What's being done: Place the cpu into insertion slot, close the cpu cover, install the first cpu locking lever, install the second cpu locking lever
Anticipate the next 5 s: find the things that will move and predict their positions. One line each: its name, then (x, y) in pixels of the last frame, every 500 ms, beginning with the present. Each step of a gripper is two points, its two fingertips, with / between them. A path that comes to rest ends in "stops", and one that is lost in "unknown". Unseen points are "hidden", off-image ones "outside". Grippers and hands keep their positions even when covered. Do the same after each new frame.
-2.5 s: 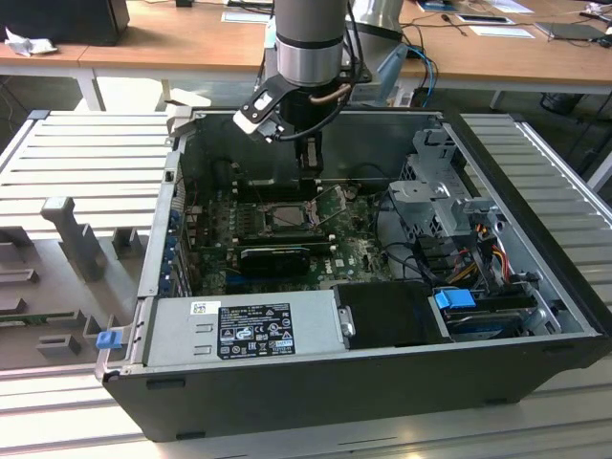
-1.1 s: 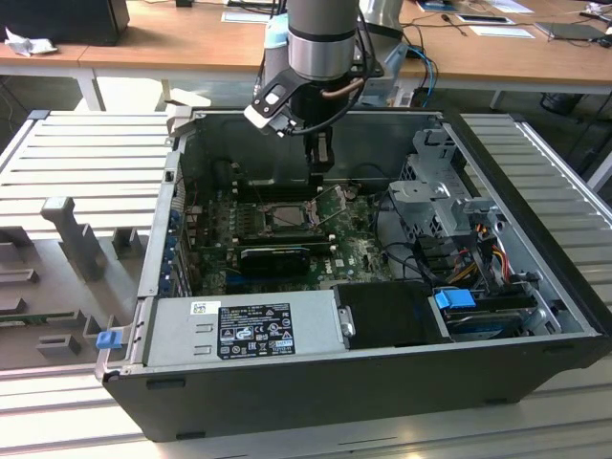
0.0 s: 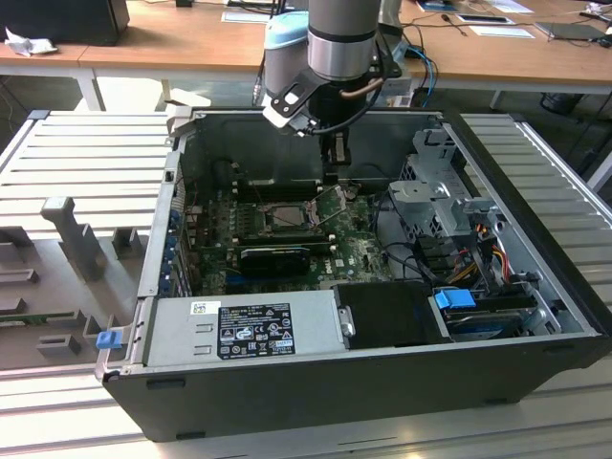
gripper: (331, 194)/(331, 194) (337, 194)/(337, 194) (342, 194)/(342, 194) (343, 196)/(343, 196) (352, 197)/(352, 197) (355, 198)/(355, 198) (358, 200)/(358, 200) (362, 201)/(362, 201) (362, 207)/(361, 207) (357, 208)/(357, 207) (354, 208)/(354, 207)

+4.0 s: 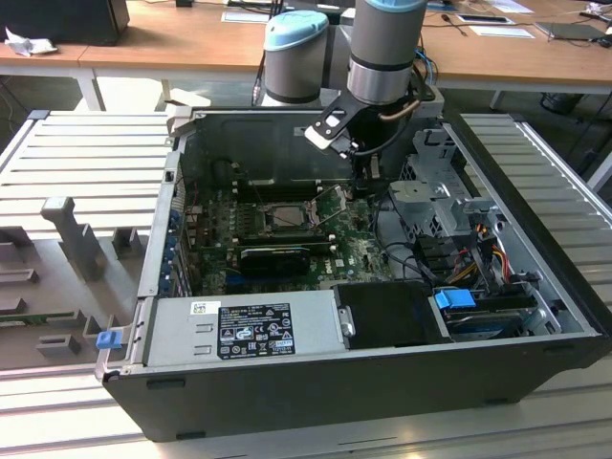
gripper: (362, 207)/(361, 207) (357, 208)/(357, 207) (354, 208)/(354, 207) (354, 208)/(353, 207) (351, 208)/(351, 207) (349, 208)/(349, 208) (346, 208)/(346, 208) (344, 208)/(344, 208) stops

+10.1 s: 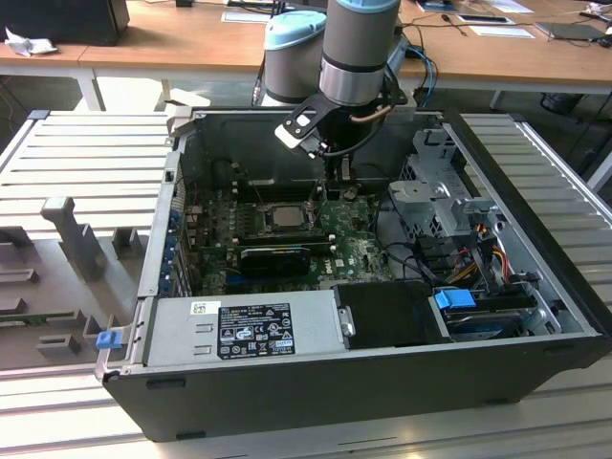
metal CPU socket cover: (316, 203) (315, 202) (314, 202) (313, 202) (312, 202) (311, 202) (298, 211) (290, 217) stops
gripper: (333, 209)/(333, 209) (333, 209)/(333, 209) (332, 209)/(332, 209) (329, 209)/(329, 209) (328, 210)/(328, 209) (325, 210)/(325, 210) (312, 212)/(312, 212) (302, 218)/(302, 217) (299, 220)/(299, 220) (294, 220)/(294, 220) (292, 219)/(292, 219)

